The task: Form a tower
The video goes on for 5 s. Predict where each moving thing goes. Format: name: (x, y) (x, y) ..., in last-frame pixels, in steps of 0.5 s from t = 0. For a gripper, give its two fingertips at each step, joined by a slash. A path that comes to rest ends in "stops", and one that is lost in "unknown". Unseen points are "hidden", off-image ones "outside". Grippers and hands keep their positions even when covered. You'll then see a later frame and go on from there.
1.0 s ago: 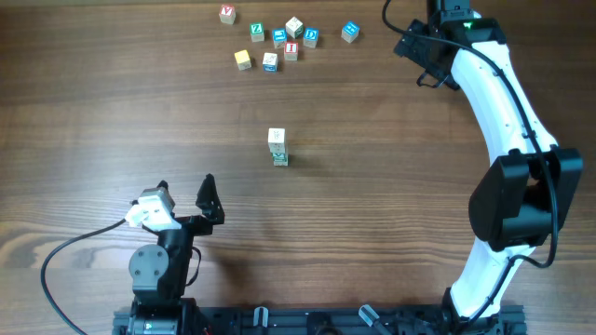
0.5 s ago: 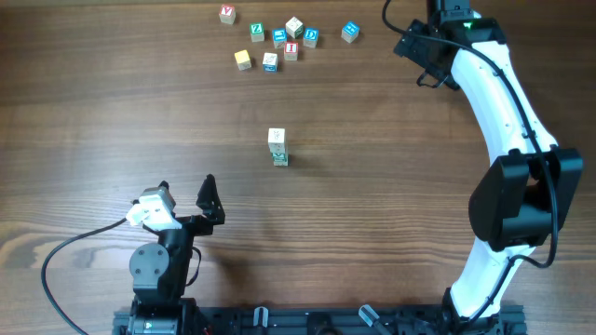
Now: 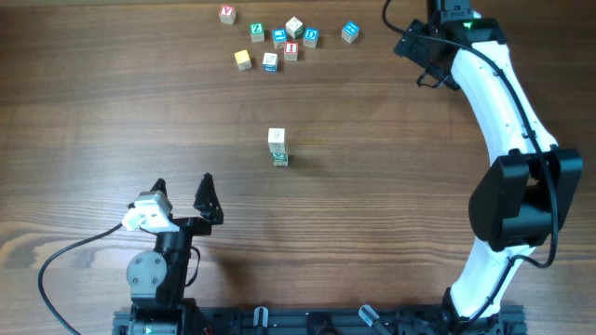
robot's right gripper: (410, 48)/(448, 71) (410, 47)/(448, 71) (410, 48)/(448, 71) outside/(519, 22) outside/(517, 22) (444, 62)/(482, 86) (431, 151)/(465, 168) (443, 161)/(474, 170) (440, 163)/(472, 173) (442, 163)/(472, 174) (435, 166)/(481, 171)

